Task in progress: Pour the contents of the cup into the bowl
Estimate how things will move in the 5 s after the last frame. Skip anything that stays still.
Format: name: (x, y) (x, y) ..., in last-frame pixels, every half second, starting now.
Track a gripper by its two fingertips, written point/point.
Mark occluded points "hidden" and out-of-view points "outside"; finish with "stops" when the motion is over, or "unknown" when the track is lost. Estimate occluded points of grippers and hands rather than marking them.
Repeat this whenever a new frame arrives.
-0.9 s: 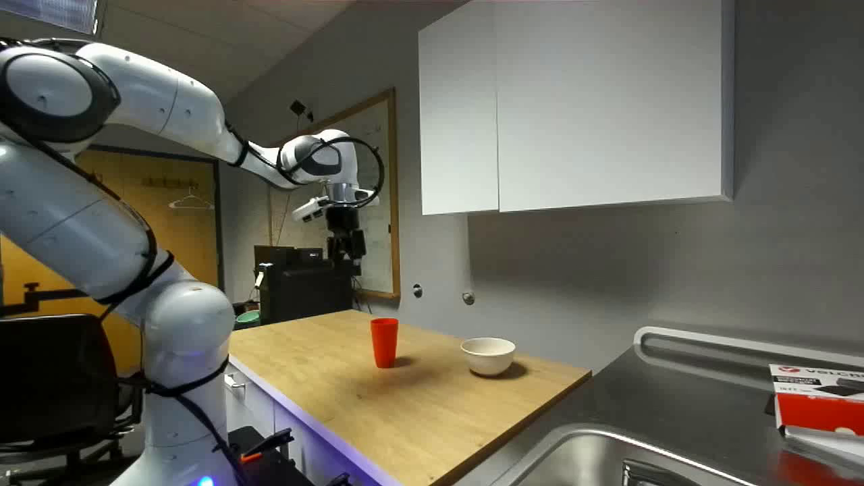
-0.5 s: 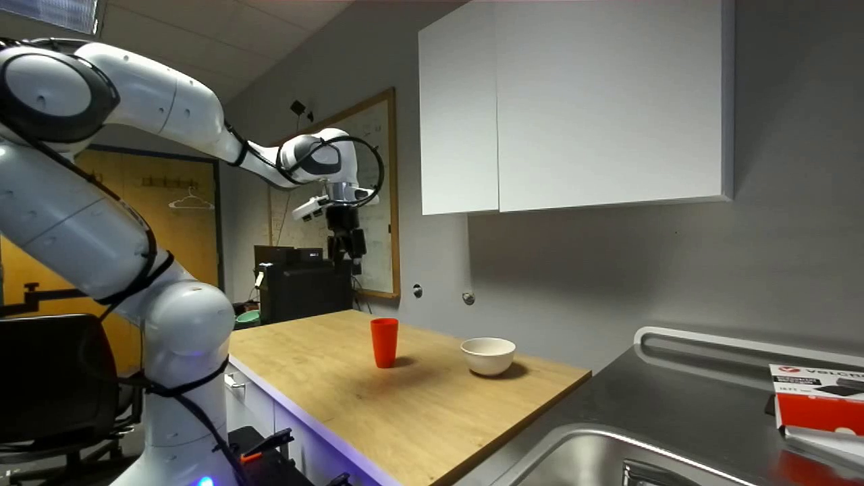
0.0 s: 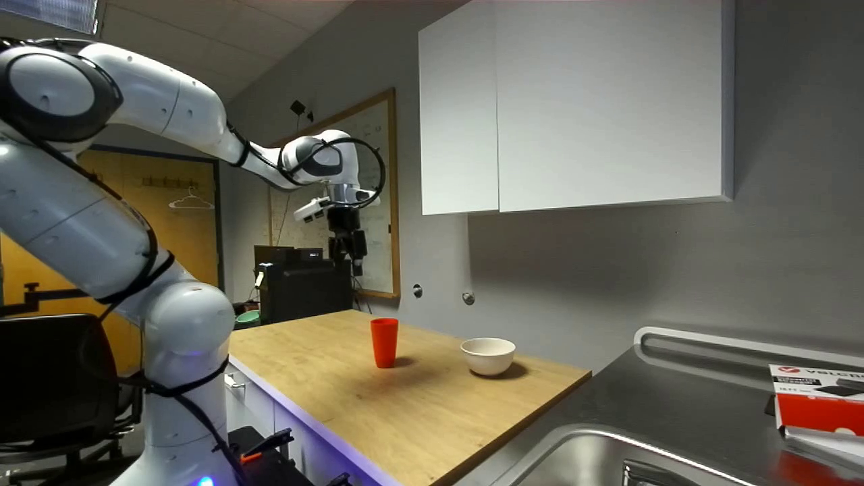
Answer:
red plastic cup: (385, 342) (385, 342) (385, 342) (385, 342) (384, 342) (385, 341) (397, 331) (420, 310) (445, 295) (468, 291) (482, 300)
gripper: (358, 274)/(342, 275) (372, 286)/(354, 286) (379, 296)/(359, 295) (386, 310)/(365, 307) (390, 325)/(369, 321) (389, 334)/(378, 331) (393, 328)/(391, 328) (412, 292)/(411, 292) (438, 272)/(437, 272) (461, 282)/(460, 282) (477, 291)/(477, 290)

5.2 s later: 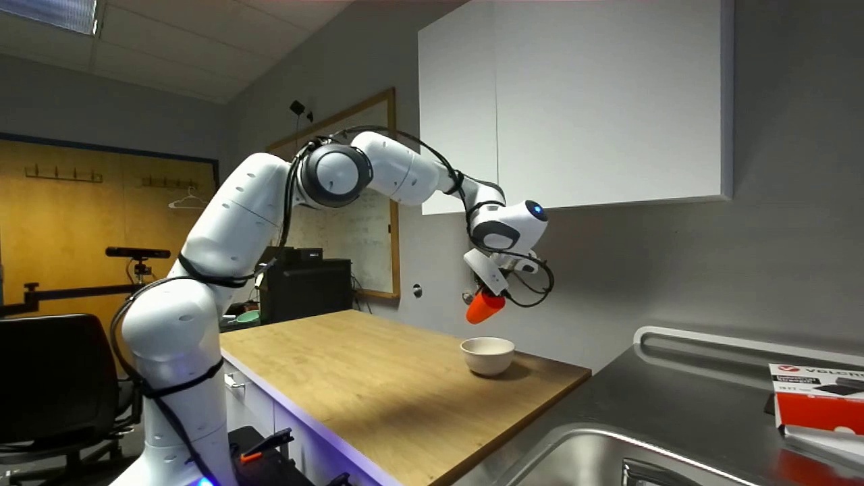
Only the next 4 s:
red plastic cup: (485, 305) (477, 313) (477, 316) (477, 319) (475, 319) (469, 308) (465, 301) (459, 296) (459, 293)
gripper: (479, 296)/(478, 295) (471, 303)/(470, 302) (468, 315)/(468, 314) (466, 320)/(466, 319) (465, 313)/(465, 312) (466, 304)/(466, 303) (461, 293)/(461, 292) (458, 288)/(458, 287) (459, 286)/(459, 285)

